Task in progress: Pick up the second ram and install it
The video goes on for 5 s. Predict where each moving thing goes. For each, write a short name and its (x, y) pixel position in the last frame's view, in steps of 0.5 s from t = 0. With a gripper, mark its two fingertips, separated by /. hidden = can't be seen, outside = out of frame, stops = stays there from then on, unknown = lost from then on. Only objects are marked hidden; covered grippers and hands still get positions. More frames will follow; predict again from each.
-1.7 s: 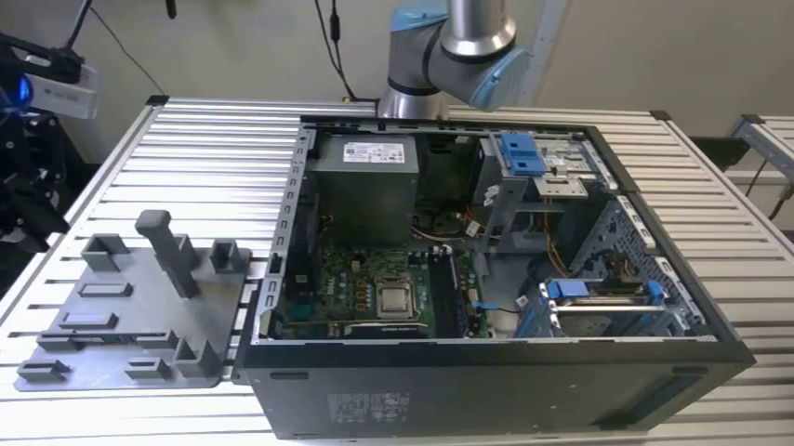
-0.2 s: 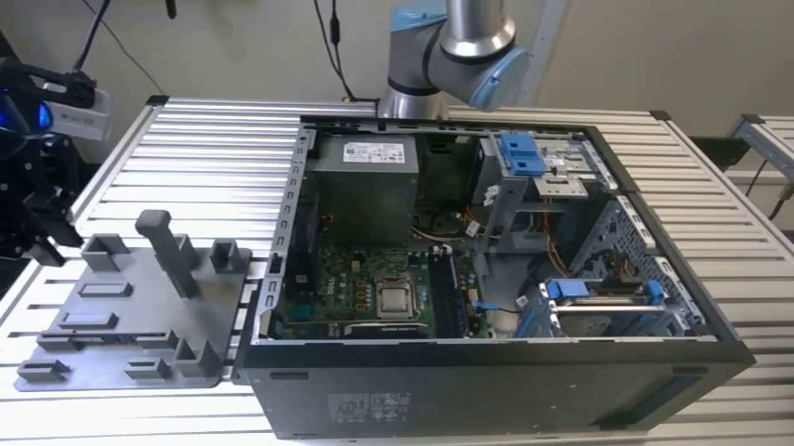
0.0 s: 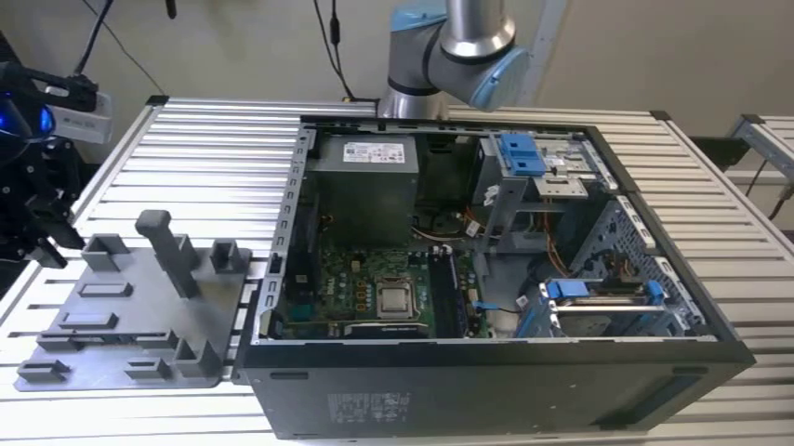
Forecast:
gripper: (75, 253)/(61, 271) (77, 257)/(63, 276) (78, 262)/(65, 280) (80, 266)/(66, 285) (82, 271)/(69, 290) (84, 277)/(71, 295) (85, 284)/(73, 302) (88, 292)/(76, 310) (90, 297)/(80, 315) stops

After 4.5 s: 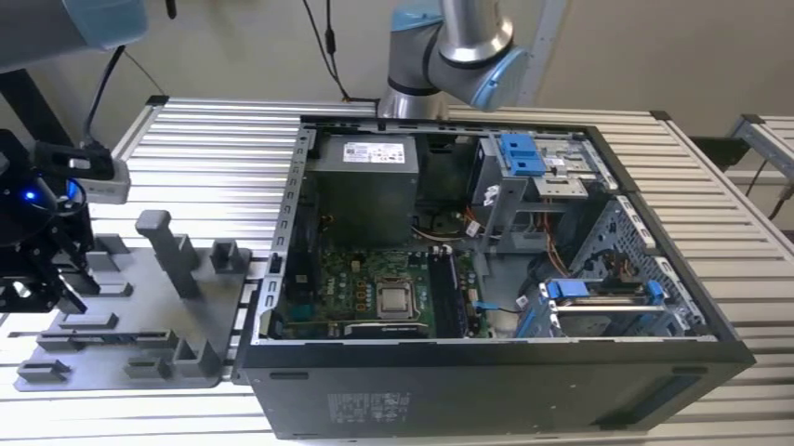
gripper: (92, 298)/(82, 317) (93, 299)/(83, 317) (96, 302)/(85, 320) (99, 306)/(89, 324) (101, 309)/(91, 328) (103, 315)/(94, 333) (106, 320)/(96, 339) (109, 324)/(100, 342) (111, 327)/(102, 345) (113, 330)/(105, 348) (115, 332)/(106, 350)

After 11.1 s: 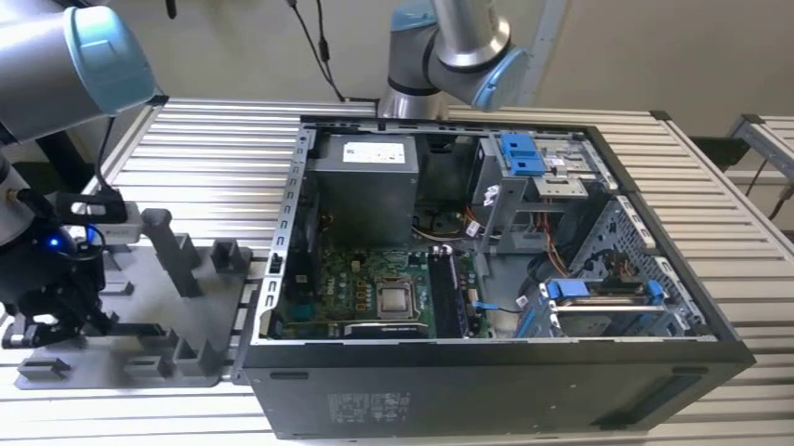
RAM stick: (98, 330) (97, 328) (96, 327) (96, 326) (93, 323) (91, 320) (89, 318) (87, 316) (84, 313) (82, 311) (80, 309)
gripper: (106, 334)/(104, 338) (105, 333)/(103, 337) (103, 332)/(102, 335) (102, 330)/(100, 333) (100, 328)/(98, 331) (97, 326)/(96, 329) (95, 323)/(94, 327) (93, 321)/(92, 325) (91, 319)/(89, 323) stops

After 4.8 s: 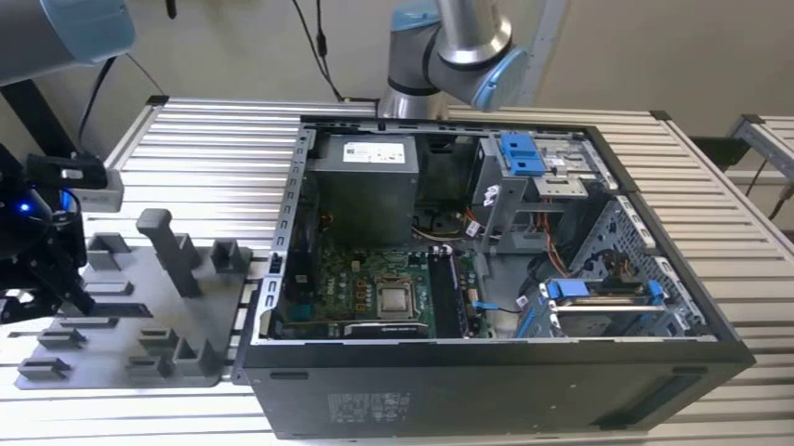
RAM stick: (81, 310) (79, 307) (77, 305) (74, 302) (70, 298) (67, 294) (62, 290) (57, 285) (52, 280) (47, 273) (41, 266)
gripper: (88, 315)/(86, 319) (86, 314)/(84, 317) (84, 312)/(82, 315) (81, 308)/(79, 312) (77, 305)/(75, 308) (74, 301)/(72, 304) (70, 297)/(68, 301) (65, 292)/(63, 296) (60, 287)/(58, 290) (54, 280)/(51, 284) (47, 273)/(44, 277)

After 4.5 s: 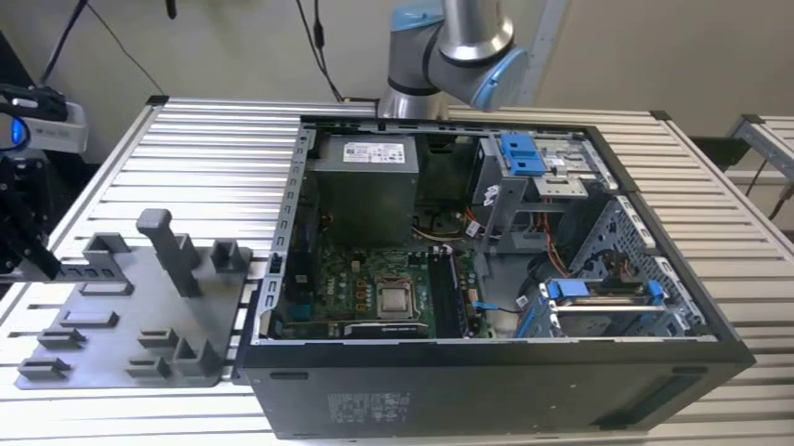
RAM stick: (47, 273) (41, 266) (35, 259) (30, 253) (25, 247) (20, 240) (12, 232) (5, 225) (0, 217) stops
gripper: (54, 280)/(51, 284) (47, 273)/(44, 277) (41, 267)/(38, 270) (35, 260)/(32, 264) (28, 254)/(26, 257) (21, 246)/(18, 250) (14, 239)/(11, 243) (7, 232)/(4, 236) (0, 225)/outside stops

